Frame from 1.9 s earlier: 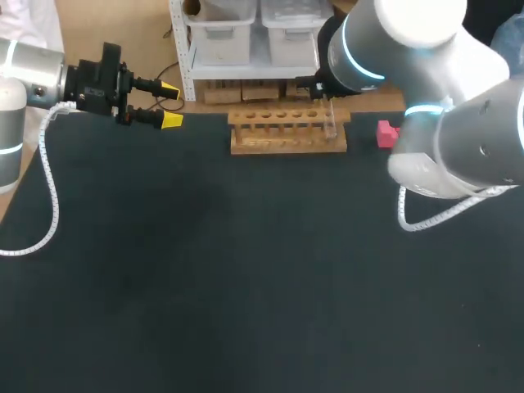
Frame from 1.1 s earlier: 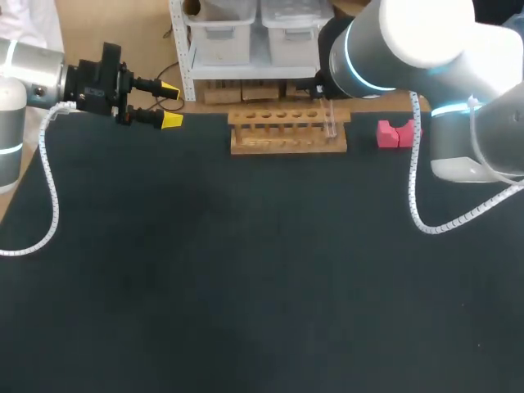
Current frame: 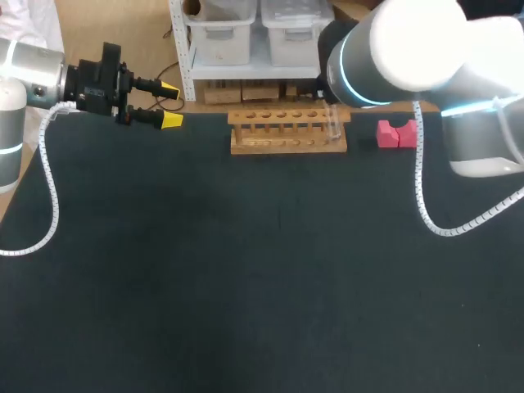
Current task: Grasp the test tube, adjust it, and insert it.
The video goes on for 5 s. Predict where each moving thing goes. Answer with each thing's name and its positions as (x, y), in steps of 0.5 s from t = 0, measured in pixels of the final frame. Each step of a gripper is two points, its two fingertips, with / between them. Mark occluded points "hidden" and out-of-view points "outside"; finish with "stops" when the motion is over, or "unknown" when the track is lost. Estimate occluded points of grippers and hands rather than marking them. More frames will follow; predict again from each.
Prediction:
clear glass test tube: (329, 88) (329, 72) (328, 60) (324, 58) (320, 55) (318, 55) (319, 61) (320, 63) (321, 52) (322, 41) (320, 46)
robot's right gripper: (321, 93)/(332, 91) (324, 74)/(335, 72) (323, 67)/(334, 65) (320, 60)/(330, 59) (314, 57)/(324, 56) (312, 56)/(323, 56) (314, 62)/(324, 62) (314, 64)/(324, 65) (317, 35)/(328, 37) stops

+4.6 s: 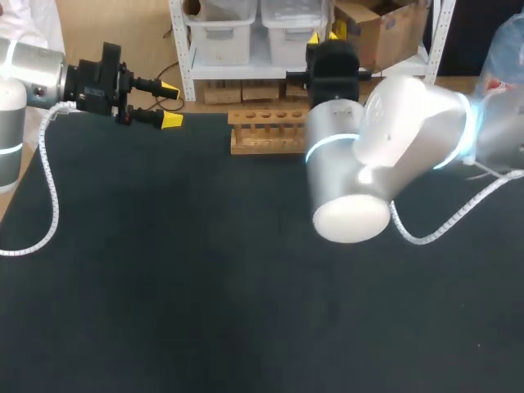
clear glass test tube: (323, 39) (319, 47) (315, 56) (314, 65) (316, 67) (317, 69) (317, 75) (316, 84) (315, 90) (315, 94) (314, 98)
robot's right gripper: (318, 37)/(329, 37) (317, 40)/(328, 39) (309, 57)/(320, 57) (309, 66)/(319, 67) (312, 68)/(322, 68) (312, 71)/(322, 71) (312, 75)/(322, 75) (311, 85)/(321, 86) (310, 93)/(320, 94) stops

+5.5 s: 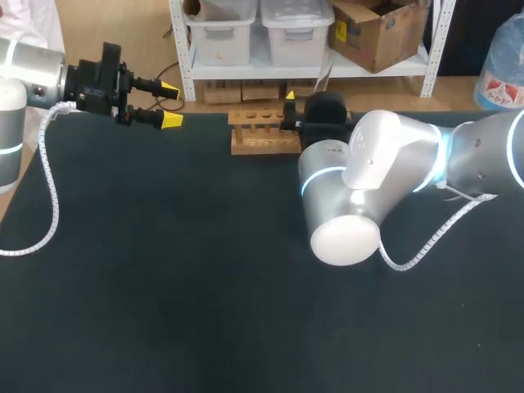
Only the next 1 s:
robot's right gripper: (295, 95)/(328, 96) (286, 92)/(330, 90) (279, 90)/(323, 87)

